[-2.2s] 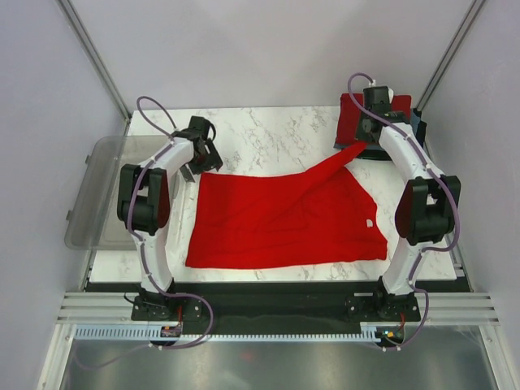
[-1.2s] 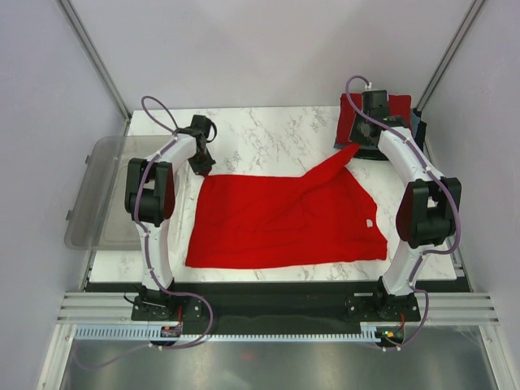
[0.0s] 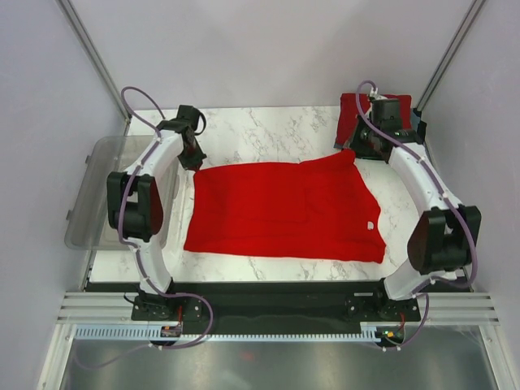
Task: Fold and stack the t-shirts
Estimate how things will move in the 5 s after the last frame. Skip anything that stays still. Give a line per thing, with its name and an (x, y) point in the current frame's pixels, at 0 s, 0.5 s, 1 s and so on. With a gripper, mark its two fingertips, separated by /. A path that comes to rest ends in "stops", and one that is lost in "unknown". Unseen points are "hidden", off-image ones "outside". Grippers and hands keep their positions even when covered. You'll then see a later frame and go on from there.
bright red t-shirt: (286, 210) (284, 217) (284, 222) (284, 224) (284, 225) (283, 223) (268, 210) (256, 198) (264, 198) (271, 195) (271, 195)
robot's left gripper: (197, 169)/(197, 169) (196, 182)/(196, 182) (194, 188)/(194, 188) (192, 202)/(192, 202) (177, 209)/(199, 198) (213, 218)/(234, 214) (211, 229)/(232, 224) (235, 243)/(254, 236) (275, 257)/(293, 250) (258, 249)/(278, 243) (226, 268)/(244, 263)
robot's right gripper: (347, 145)/(347, 145) (353, 181)/(353, 181) (361, 193)/(361, 193) (367, 213)/(367, 213) (356, 212)/(370, 222) (324, 221)/(339, 229) (292, 186)/(306, 193) (262, 146)/(276, 152) (258, 134)/(274, 139) (262, 131)/(280, 137) (301, 163)/(326, 167)

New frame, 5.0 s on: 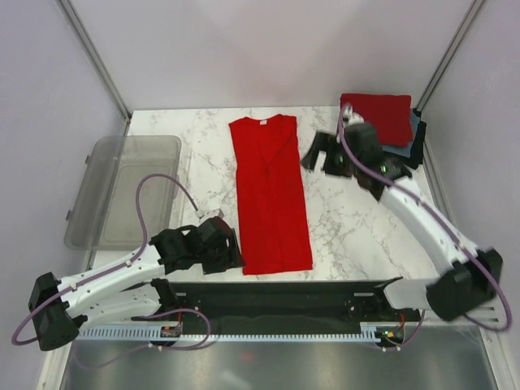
bright red t-shirt: (271, 195) (271, 195) (271, 195) (271, 195) (271, 195) (272, 194) (272, 187) (272, 178) stops
robot's left gripper: (226, 268)/(244, 263) (226, 279)/(242, 275) (228, 278)/(243, 273) (233, 271)/(247, 265) (244, 268)/(244, 268) (247, 277)/(247, 277) (248, 236)/(248, 236) (238, 201)/(238, 201) (242, 189)/(242, 189) (224, 162)/(239, 155) (220, 223)/(236, 218)
robot's right gripper: (301, 163)/(326, 168) (310, 263)/(329, 266) (306, 260)/(316, 262) (303, 259)/(309, 260) (306, 261)/(306, 261) (313, 273)/(313, 273) (305, 230)/(305, 230) (303, 189)/(303, 189) (300, 184)/(300, 184) (289, 149)/(308, 151) (304, 219)/(322, 221)

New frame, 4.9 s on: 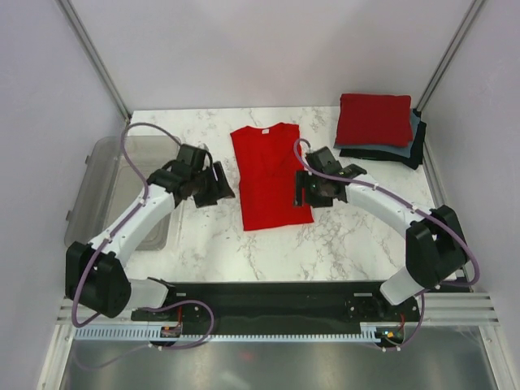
bright red t-shirt: (272, 176) (272, 176) (272, 176) (272, 176) (273, 180) (274, 196) (276, 212) (277, 209) (278, 207) (277, 204) (274, 198)
robot's left gripper: (218, 202)/(234, 195) (228, 231)/(243, 225) (231, 235)/(244, 230) (235, 233)/(246, 229) (241, 229)/(246, 226) (245, 230)/(245, 230) (249, 254)/(249, 254) (244, 234)/(244, 234) (236, 203)/(236, 203) (237, 188)/(237, 188) (227, 179)/(241, 173)
robot's right gripper: (295, 204)/(313, 205) (304, 221)/(318, 222) (309, 218)/(315, 220) (309, 222)/(309, 222) (308, 223)/(308, 223) (312, 232)/(312, 232) (319, 249)/(319, 249) (327, 221)/(327, 221) (321, 188)/(321, 188) (313, 175)/(313, 175) (296, 163)/(313, 164)

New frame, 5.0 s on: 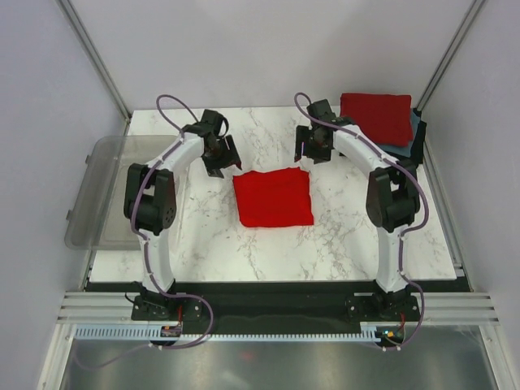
bright red t-shirt: (274, 198) (274, 198) (276, 202) (271, 206) (271, 206) (270, 206) (276, 197) (308, 162) (337, 131) (356, 106) (360, 112)
robot's left gripper: (225, 176)/(241, 169) (238, 195)/(252, 191) (250, 223)/(259, 220) (222, 198)/(238, 196) (197, 211)/(217, 210) (188, 221)/(208, 221) (186, 220)/(207, 219) (183, 219)/(204, 218) stops
robot's right gripper: (296, 160)/(315, 162) (287, 186)/(300, 189) (294, 220)/(303, 222) (299, 228)/(318, 233) (302, 207)/(324, 213) (296, 197)/(313, 205) (301, 200)/(301, 200) (323, 140)/(323, 140) (347, 109)/(347, 109) (372, 82)/(372, 82) (380, 91)/(380, 91)

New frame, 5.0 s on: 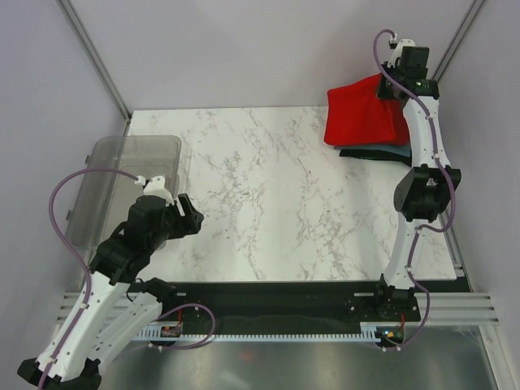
bright red t-shirt: (361, 112) (377, 106) (378, 111) stops
clear plastic bin: (124, 193) (124, 193) (124, 193) (124, 193) (124, 193) (125, 191) (126, 184) stops
robot's left gripper: (181, 218)/(202, 215) (183, 219)/(204, 216) (182, 219)/(203, 215) (178, 218)/(200, 214) (171, 215)/(196, 210) (167, 214)/(194, 212) (167, 191)/(192, 188) (171, 185)/(196, 184) stops
robot's right gripper: (380, 91)/(380, 91) (399, 99)/(414, 102) (416, 93)/(439, 105) (460, 49)/(484, 74) (294, 208)/(320, 207) (276, 261)/(302, 253) (295, 240)/(320, 238) (318, 218)/(350, 217) (370, 189)/(399, 198) (370, 189)/(394, 197) (358, 184)/(384, 188)

